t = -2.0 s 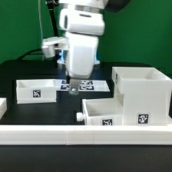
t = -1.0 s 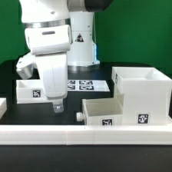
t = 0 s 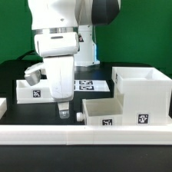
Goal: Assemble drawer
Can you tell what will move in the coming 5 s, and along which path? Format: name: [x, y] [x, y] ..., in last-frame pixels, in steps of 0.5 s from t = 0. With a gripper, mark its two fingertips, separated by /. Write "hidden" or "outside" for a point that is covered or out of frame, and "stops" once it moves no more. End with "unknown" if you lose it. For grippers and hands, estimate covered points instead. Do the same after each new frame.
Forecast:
white drawer with round knob: [103, 114] [103, 114] [110, 114] [117, 113] [126, 113] [131, 113] [131, 113] [135, 114] stops
gripper: [64, 116]/[62, 106] [70, 120]/[69, 110] [81, 121]/[78, 111] [95, 122]/[91, 111] [106, 121]/[101, 110] [110, 120]/[104, 109] [107, 123]/[102, 110] [112, 123]/[107, 110] [87, 116]/[84, 104] [59, 87]/[62, 81] [52, 80]/[58, 76]

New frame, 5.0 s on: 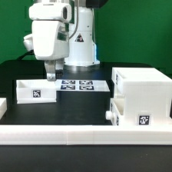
gripper: [52, 80]/[58, 76] [43, 79]/[58, 77] [40, 77]/[63, 76] [38, 78]/[64, 76] [42, 79]/[66, 76] [40, 80]/[63, 78] [38, 82]/[60, 80] [39, 84]/[61, 82] [41, 90]/[63, 88] [46, 90]/[60, 89] [51, 89]/[53, 89]

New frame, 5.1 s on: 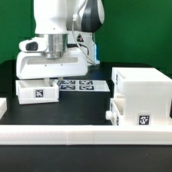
white drawer with round knob: [38, 91] [51, 84] [59, 85] [63, 88] [69, 89] [77, 90] [84, 91] [87, 92] [89, 94] [94, 94] [92, 96]
gripper: [52, 89]/[53, 89] [68, 83]/[69, 83] [74, 84]/[75, 84] [71, 86]/[72, 85] [71, 87]/[71, 86] [71, 87]/[71, 87] [76, 88]/[77, 88] [78, 89]/[78, 88] [80, 91]/[80, 91] [84, 91]/[84, 91] [83, 92]/[83, 91]

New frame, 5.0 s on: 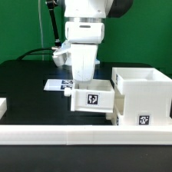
white drawer with round knob: [92, 96] [94, 96] [96, 97] [98, 97] [102, 97] stops
gripper: [83, 92]/[83, 91] [86, 92]/[86, 92] [87, 93]/[87, 92] [88, 93]/[88, 92] [91, 93]/[91, 92] [90, 93]/[90, 93] [90, 94]/[90, 93] [90, 94]/[90, 93] [90, 94]/[90, 93] [92, 94]/[92, 93] [92, 94]/[92, 94]

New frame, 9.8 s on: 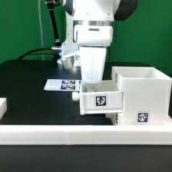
white drawer with round knob: [100, 97] [101, 96] [101, 96] [101, 97] [100, 98] [101, 97] [101, 97] [102, 97] [103, 96] stops
gripper: [90, 94]/[90, 94] [93, 94]/[92, 94] [94, 94]/[94, 94] [93, 94]/[93, 93] [92, 94]/[92, 93] [90, 94]/[90, 94] [90, 95]/[89, 94] [91, 95]/[91, 95] [92, 95]/[91, 94] [93, 95]/[92, 94] [95, 94]/[95, 94]

